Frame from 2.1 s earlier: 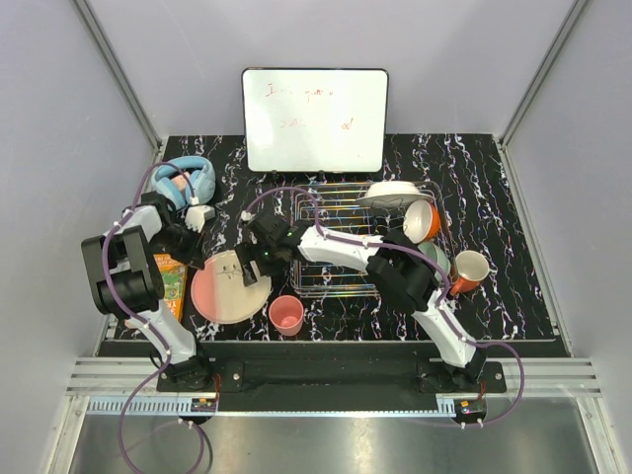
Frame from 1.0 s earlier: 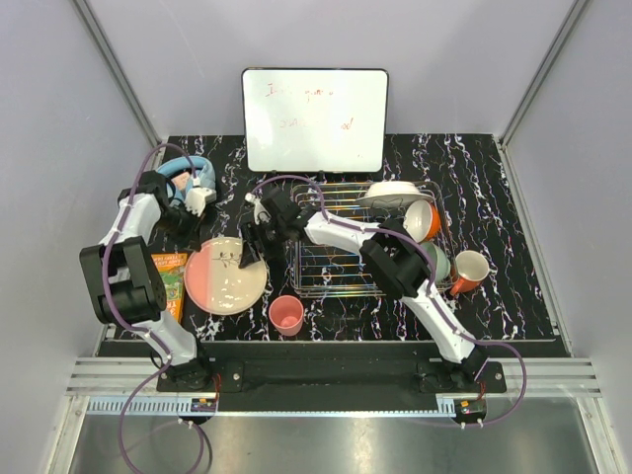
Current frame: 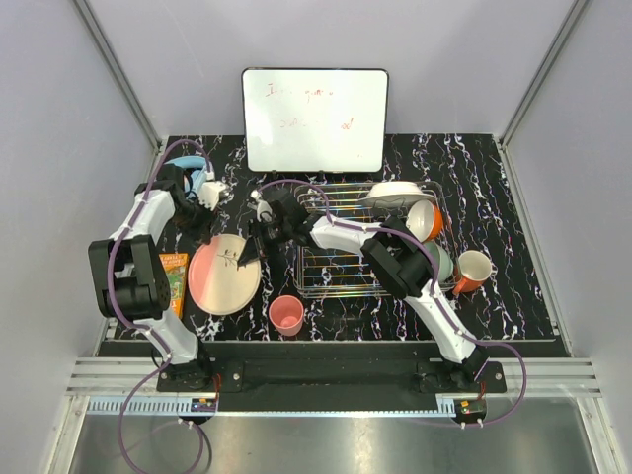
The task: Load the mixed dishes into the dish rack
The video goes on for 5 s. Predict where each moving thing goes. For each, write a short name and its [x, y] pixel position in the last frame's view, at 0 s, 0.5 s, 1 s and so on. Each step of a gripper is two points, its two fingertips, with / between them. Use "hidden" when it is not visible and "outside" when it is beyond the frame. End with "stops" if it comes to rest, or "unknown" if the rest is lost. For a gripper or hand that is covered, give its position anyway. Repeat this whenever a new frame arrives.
pink and cream plate: [224, 275] [230, 277] [262, 250] [309, 205] [381, 220] [393, 232] [392, 238] [389, 243] [388, 244] [388, 243] [388, 236]
left gripper: [203, 244]/[209, 243] [189, 230]/[200, 224] [180, 221]/[196, 211] [197, 228]/[217, 220] [244, 233]/[263, 230] [256, 240]/[275, 238] [255, 239]/[275, 237] stops
right gripper: [238, 265]/[248, 263] [243, 266]/[253, 264] [276, 242]/[283, 243] [325, 202]/[329, 209] [386, 226]/[387, 219] [395, 239]/[396, 230] [394, 245]/[395, 236] [386, 249]/[387, 240] [383, 250]/[384, 241] [380, 248]/[381, 239] [369, 239]/[370, 230]

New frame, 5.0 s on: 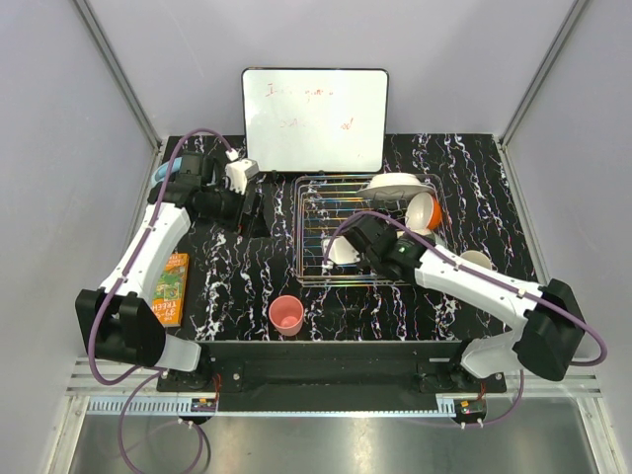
left gripper: [251, 238]/[271, 236] [249, 236]/[269, 234] [283, 232]/[297, 235] [293, 241]/[305, 246] [293, 259]/[303, 263] [292, 259]/[301, 262] [278, 254]/[288, 256] [273, 249]/[283, 251] [262, 242]/[276, 242] [259, 242]/[275, 243] [270, 235]/[284, 238]
right gripper: [370, 241]/[371, 232] [360, 224]/[362, 210] [374, 214]/[406, 208] [386, 213]/[425, 209] [401, 204]/[442, 206] [405, 201]/[446, 205] [398, 192]/[437, 195] [401, 202]/[430, 203] [413, 220]/[432, 220] [429, 250]/[454, 221] [438, 244]/[459, 219]

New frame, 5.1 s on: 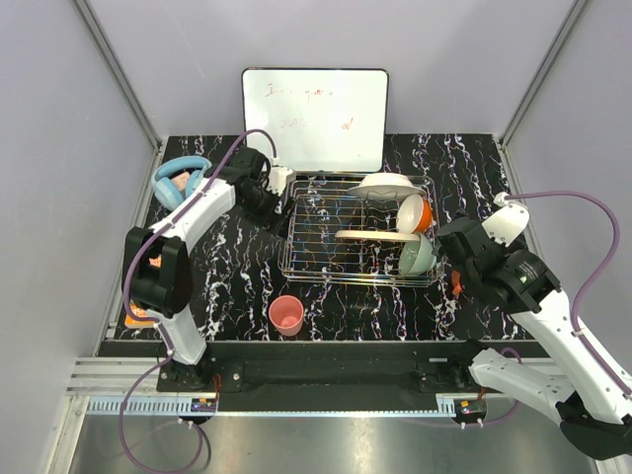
orange mug: [470, 275] [470, 275] [470, 275] [470, 275] [470, 275] [471, 275] [465, 238] [430, 194] [381, 189] [351, 196] [339, 196]
left gripper: [274, 233]/[286, 237] [279, 256]/[290, 258] [275, 263]/[286, 266] [273, 267]/[284, 270] [271, 272]/[282, 275] [261, 249]/[275, 247] [258, 229]/[278, 218] [275, 203]/[281, 185] [297, 189]/[294, 172] [308, 194]/[309, 183] [312, 204]/[309, 191]
right gripper: [439, 240]/[459, 218] [444, 228]/[465, 217] [441, 236]/[471, 256] [445, 236]/[481, 267] [448, 240]/[479, 265] [458, 252]/[474, 264] [462, 224]/[470, 235] [435, 181]/[444, 195] [389, 174]/[399, 185] [357, 180]/[368, 190] [344, 180]/[356, 190]

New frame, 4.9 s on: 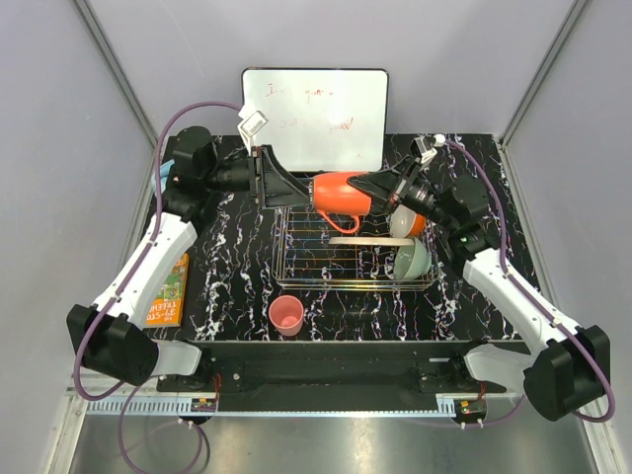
orange mug: [342, 196] [333, 196] [316, 196] [305, 196] [289, 201] [296, 210] [304, 216] [308, 221] [308, 222] [306, 219] [306, 217]
left gripper: [310, 203]/[310, 192] [315, 205]/[308, 189] [317, 203]/[309, 189] [308, 203]/[300, 190] [292, 207]/[285, 193] [292, 216]/[302, 210] [302, 216]/[313, 219] [306, 221]/[317, 224] [307, 221]/[319, 225] [306, 218]/[319, 222] [292, 216]/[307, 220]
right gripper: [347, 180]/[358, 190] [338, 181]/[350, 191] [319, 181]/[332, 191] [320, 180]/[328, 192] [327, 183]/[329, 197] [369, 186]/[381, 199] [377, 206]/[393, 211] [379, 210]/[395, 216] [378, 214]/[393, 223] [378, 218]/[391, 228] [369, 229]/[379, 239]

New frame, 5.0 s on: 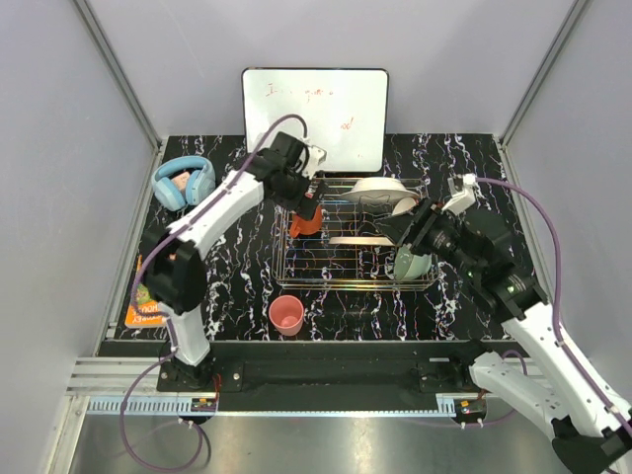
pink cup: [286, 315] [286, 315] [286, 315] [286, 315] [290, 322] [289, 292] [295, 251] [282, 232] [274, 223] [276, 209] [274, 209]
left gripper: [298, 213]/[313, 219] [235, 238]/[254, 225] [231, 252]/[254, 238] [230, 255]/[254, 242] [227, 249]/[253, 236] [218, 226]/[248, 209] [243, 190]/[253, 180] [266, 204]/[269, 193] [274, 215]/[272, 198] [275, 221]/[266, 199] [275, 220]/[265, 199]
right gripper: [374, 222]/[386, 236] [315, 290]/[312, 268] [303, 306]/[310, 302] [297, 309]/[306, 313] [299, 314]/[307, 317] [304, 285]/[313, 291] [318, 250]/[320, 259] [306, 233]/[308, 243] [300, 224]/[302, 234] [301, 213]/[301, 225] [299, 212]/[299, 224]

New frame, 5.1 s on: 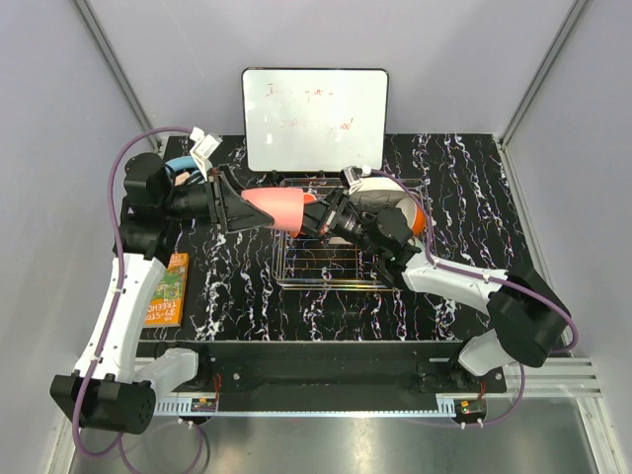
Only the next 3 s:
pink cup: [274, 208] [271, 203] [301, 230] [303, 242] [303, 256] stops
left gripper: [275, 220]/[265, 199] [275, 214]/[263, 198] [296, 241]/[307, 221] [299, 253]/[314, 234] [301, 265]/[319, 248] [301, 268]/[322, 248] [301, 270]/[325, 248]
right gripper: [298, 212]/[298, 224] [312, 214]/[330, 229] [385, 223]/[406, 253] [389, 229]/[408, 260] [389, 232]/[409, 264] [386, 233]/[406, 264] [384, 234]/[404, 264]

